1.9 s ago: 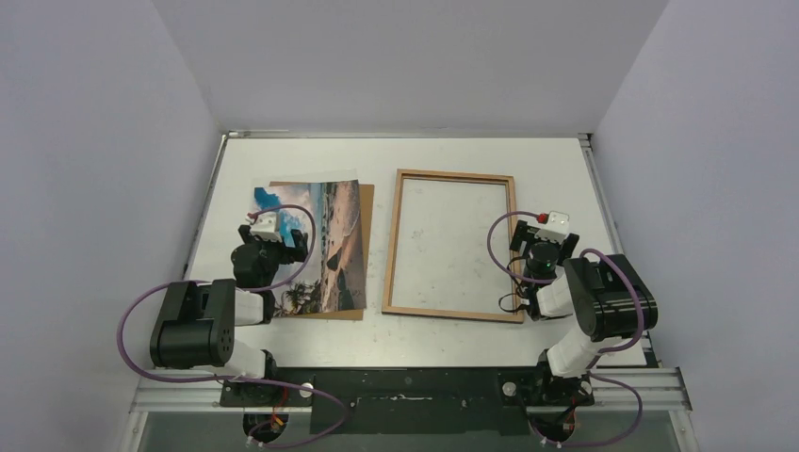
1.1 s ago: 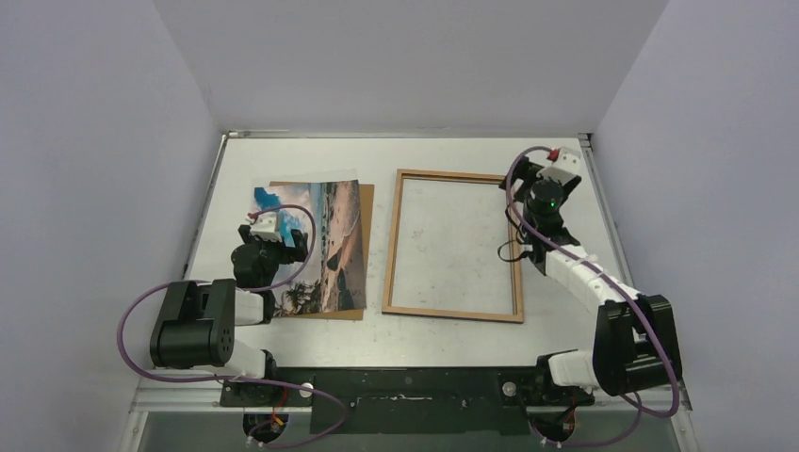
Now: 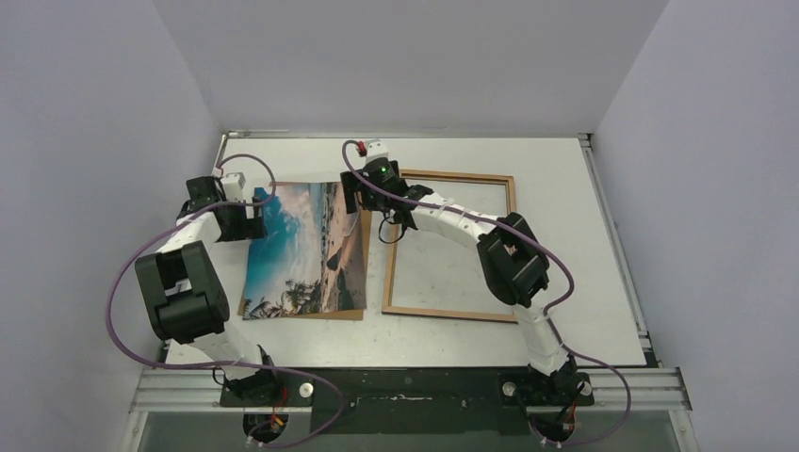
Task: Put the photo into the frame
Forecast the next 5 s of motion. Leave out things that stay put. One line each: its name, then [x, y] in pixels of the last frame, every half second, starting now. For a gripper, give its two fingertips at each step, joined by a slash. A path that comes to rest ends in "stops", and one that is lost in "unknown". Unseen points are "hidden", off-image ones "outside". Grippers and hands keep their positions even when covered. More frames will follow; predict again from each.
robot's left gripper: [235, 236]/[266, 233] [234, 241]/[260, 240] [228, 222]/[251, 222] [229, 219]/[251, 219] [229, 227]/[248, 229] [233, 230]/[243, 231] [247, 214]/[256, 216] [250, 209]/[261, 211] [247, 217]/[258, 219] [253, 224]/[265, 227] [253, 212]/[268, 214]
robot's right gripper: [348, 199]/[380, 190] [350, 179]/[379, 174] [349, 186]/[377, 183] [351, 205]/[378, 202] [350, 246]/[378, 240] [335, 277]/[360, 267] [327, 299]/[349, 283] [338, 250]/[363, 237] [349, 194]/[378, 186] [357, 193]/[387, 190] [367, 186]/[397, 186]

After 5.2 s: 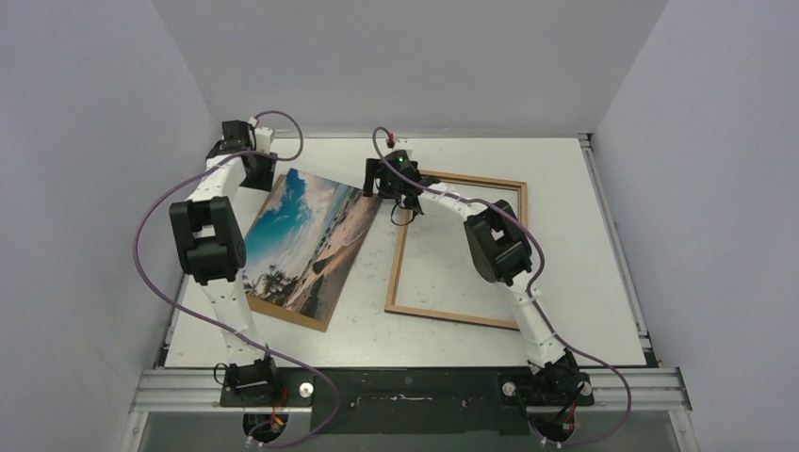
beach photo: [306, 242] [306, 242] [302, 243] [297, 245] [292, 248] [288, 248] [285, 248] [279, 247] [284, 246] [300, 242] [313, 235]
clear plastic sheet: [308, 235] [308, 235] [306, 235] [303, 236] [300, 238] [297, 238] [294, 238] [290, 237] [294, 236] [307, 230] [318, 221]
robot's right gripper: [366, 187]/[395, 188] [359, 184]/[388, 188] [353, 181]/[380, 188] [353, 179]/[376, 189] [351, 186]/[372, 195] [351, 184]/[370, 193] [348, 177]/[358, 182] [343, 187]/[352, 191] [351, 189]/[352, 190] [367, 170]/[368, 170] [372, 162]/[373, 163]

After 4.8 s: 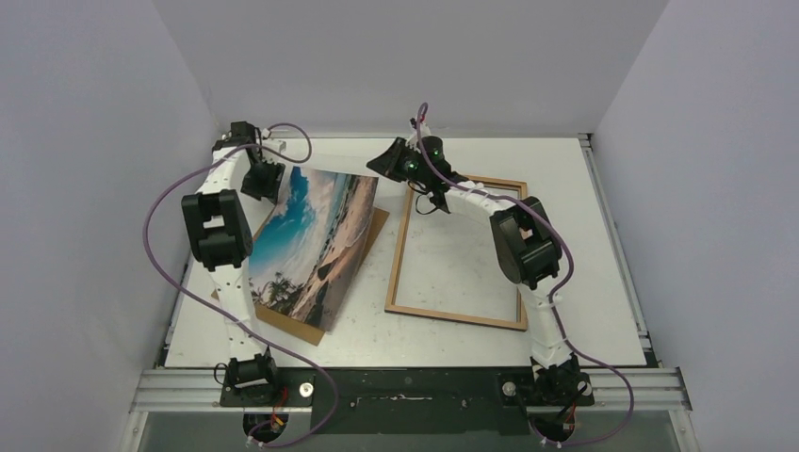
beach photo: [310, 240] [317, 229] [322, 235] [318, 253] [315, 265] stops
clear plastic sheet: [315, 227] [324, 212] [338, 203] [368, 175] [397, 147] [405, 134] [382, 161] [371, 180] [379, 193] [374, 189] [373, 185]
robot's left gripper: [262, 199]/[276, 202] [259, 212]/[273, 215] [261, 229]/[275, 232] [261, 229]/[275, 232] [258, 205]/[289, 210] [292, 162]/[313, 167] [305, 164]/[314, 173] [318, 166]/[320, 182] [322, 181]/[322, 184] [322, 184]/[322, 185] [317, 171]/[317, 172]
robot's right gripper: [368, 164]/[370, 165] [374, 142]/[376, 142] [386, 124]/[388, 124] [425, 89]/[427, 89] [441, 68]/[443, 68] [445, 68]/[447, 67] [427, 88]/[428, 88] [423, 85]/[424, 85] [432, 94]/[433, 94] [434, 158]/[446, 156] [441, 175]/[451, 165]

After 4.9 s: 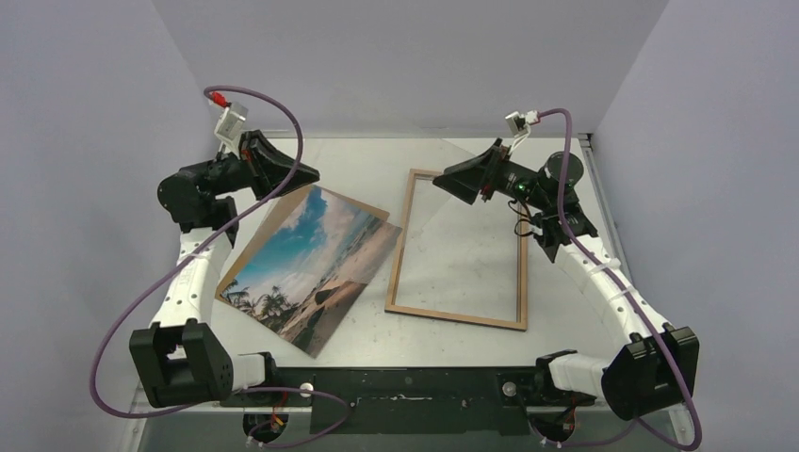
beach photo: [315, 265] [315, 265] [315, 265] [315, 265] [315, 265] [315, 265] [315, 265] [315, 265] [313, 263] [302, 250] [302, 250]
clear plastic sheet: [372, 187] [377, 169] [371, 160] [366, 152] [363, 145] [385, 158] [479, 189] [491, 197] [493, 203] [487, 206] [487, 210]
robot's left gripper: [318, 173]/[318, 174] [313, 151]/[313, 153] [307, 137]/[307, 138] [306, 132]/[306, 133] [302, 121]/[302, 122] [295, 130]/[314, 130] [355, 189]/[380, 201] [368, 258]/[381, 288] [358, 248]/[370, 281] [341, 225]/[357, 254] [380, 214]/[402, 234]
robot's right gripper: [436, 178]/[446, 169] [453, 171]/[465, 164] [438, 193]/[449, 182] [410, 199]/[415, 185] [404, 184]/[404, 177] [421, 166]/[421, 166] [504, 166]/[506, 167] [515, 174]/[517, 175] [516, 178]/[518, 179] [511, 181]/[512, 182] [512, 185]/[513, 186]

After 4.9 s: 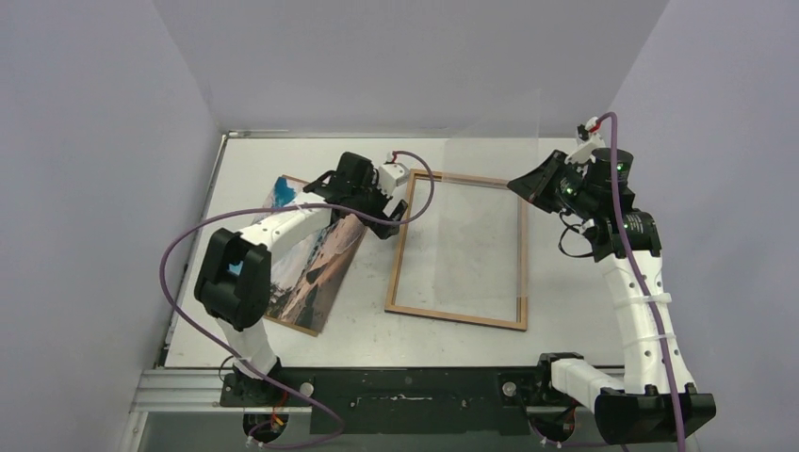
clear plastic sheet: [487, 210] [484, 211] [480, 213] [477, 215] [430, 211] [432, 227] [435, 231] [433, 229] [435, 234] [436, 231] [432, 224]
wooden picture frame: [462, 247] [455, 248] [449, 248] [442, 248] stops
robot's left gripper: [376, 209]/[398, 231] [384, 239]/[406, 252] [391, 241]/[397, 243] [375, 245]/[382, 246] [338, 201]/[354, 200] [325, 213]/[342, 212] [342, 223]/[358, 225] [351, 233]/[361, 234] [360, 239]/[368, 240] [366, 247]/[370, 247] [360, 243]/[362, 243]
robot's right gripper: [511, 184]/[513, 185] [516, 187]/[518, 188] [516, 186]/[518, 187] [502, 193]/[504, 194] [449, 194]/[451, 195] [456, 215]/[457, 217] [464, 209]/[466, 209] [460, 204]/[461, 204] [472, 221]/[473, 222] [465, 213]/[466, 214] [457, 195]/[458, 196]

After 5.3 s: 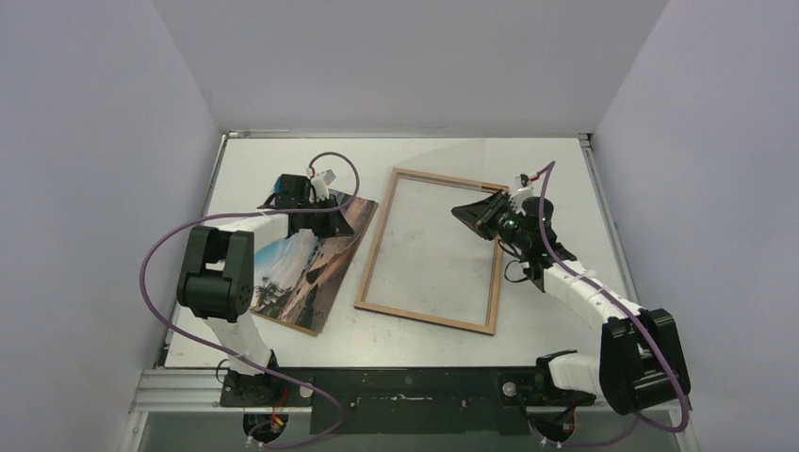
clear plastic sheet: [432, 231] [436, 238] stops
robot's left gripper: [353, 233]/[354, 232] [356, 233]/[358, 233] [363, 240]/[367, 240] [365, 244]/[371, 244] [368, 244]/[372, 244] stops
robot's right gripper: [454, 209]/[455, 210] [462, 219]/[463, 220] [466, 228]/[467, 229] [469, 233]/[470, 234] [472, 238]/[473, 240] [472, 241]/[473, 242] [471, 235]/[472, 236] stops

